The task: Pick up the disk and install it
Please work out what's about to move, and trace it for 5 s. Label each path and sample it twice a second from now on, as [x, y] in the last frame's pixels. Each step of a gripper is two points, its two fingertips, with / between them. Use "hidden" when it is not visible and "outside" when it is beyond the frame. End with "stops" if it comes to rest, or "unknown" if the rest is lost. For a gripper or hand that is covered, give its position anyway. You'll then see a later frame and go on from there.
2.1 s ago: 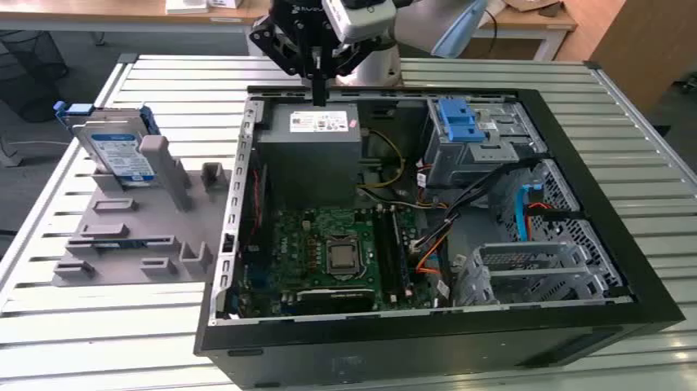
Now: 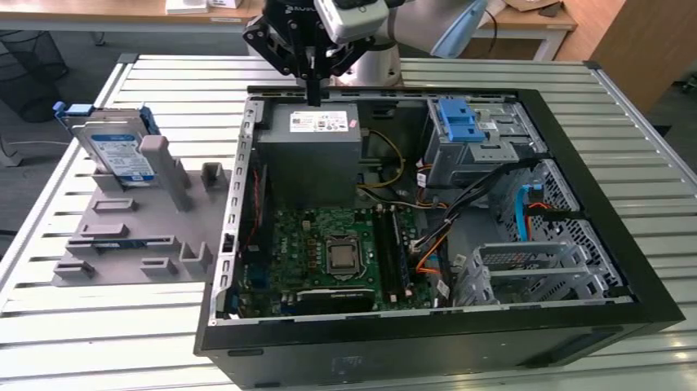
gripper: [316, 103]/[316, 103] [314, 103]/[313, 103] [310, 103]/[310, 103] [310, 103]/[309, 103] [309, 103]/[309, 103] [307, 103]/[306, 103] [304, 103]/[304, 103] [302, 103]/[301, 103] stops

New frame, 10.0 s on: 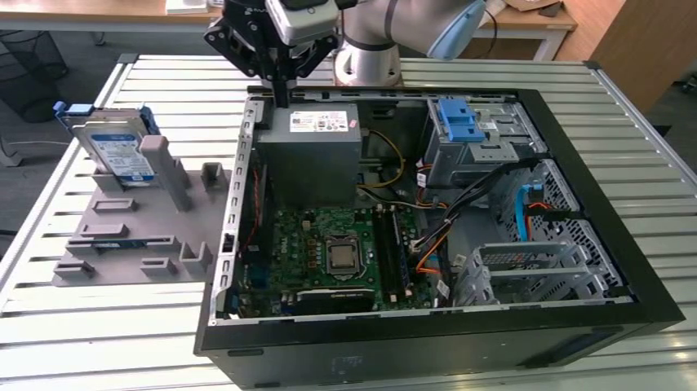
gripper: [285, 104]/[285, 104] [284, 104]/[283, 104] [283, 105]/[282, 105] [281, 105]/[281, 105] [280, 105]/[280, 105] [279, 105]/[279, 105] [278, 106]/[277, 106] [276, 106]/[276, 106] [273, 106]/[273, 106] [270, 106]/[269, 106] [263, 106]/[263, 106]

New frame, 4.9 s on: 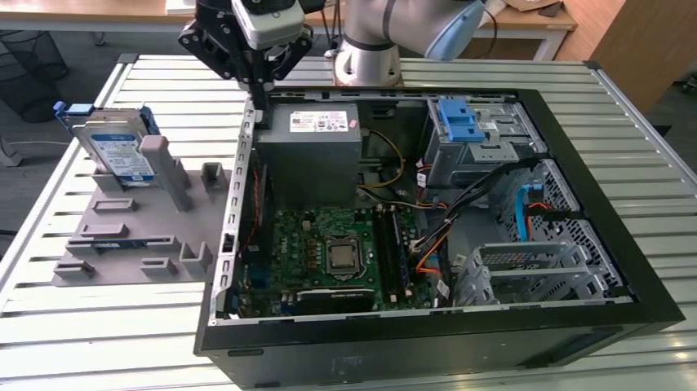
gripper: [264, 106]/[264, 106] [259, 105]/[258, 105] [255, 104]/[254, 104] [255, 104]/[254, 104] [254, 104]/[253, 104] [251, 103]/[250, 103] [242, 103]/[241, 103] [235, 103]/[235, 103] [228, 102]/[227, 102] [220, 102]/[220, 102] [213, 102]/[213, 102]

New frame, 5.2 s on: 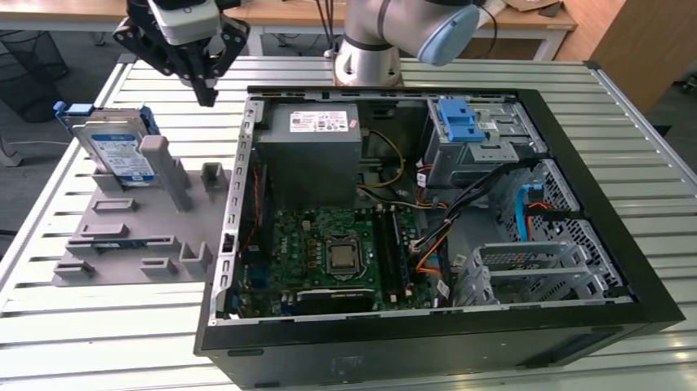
gripper: [211, 102]/[210, 102] [206, 103]/[205, 103] [201, 104]/[201, 104] [197, 104]/[196, 104] [190, 104]/[190, 104] [184, 104]/[184, 104] [184, 104]/[183, 104] [184, 104]/[183, 104] [179, 105]/[178, 105] stops

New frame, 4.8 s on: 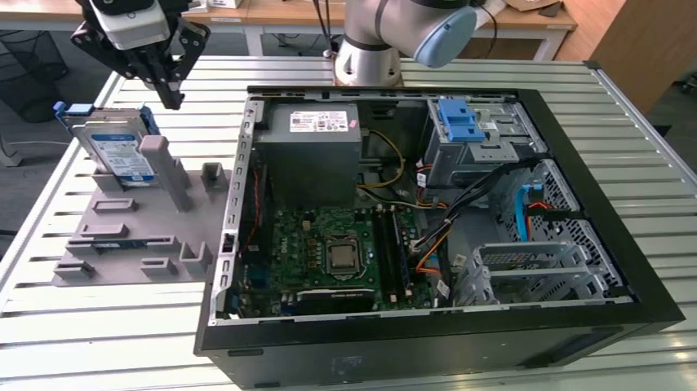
gripper: [176, 105]/[175, 105] [176, 105]/[175, 105] [174, 105]/[173, 105] [169, 105]/[169, 105] [163, 106]/[163, 106] [161, 106]/[160, 106] [160, 106]/[160, 106] [158, 106]/[158, 106] [156, 106]/[155, 106] [152, 106]/[152, 106] [149, 104]/[149, 104]

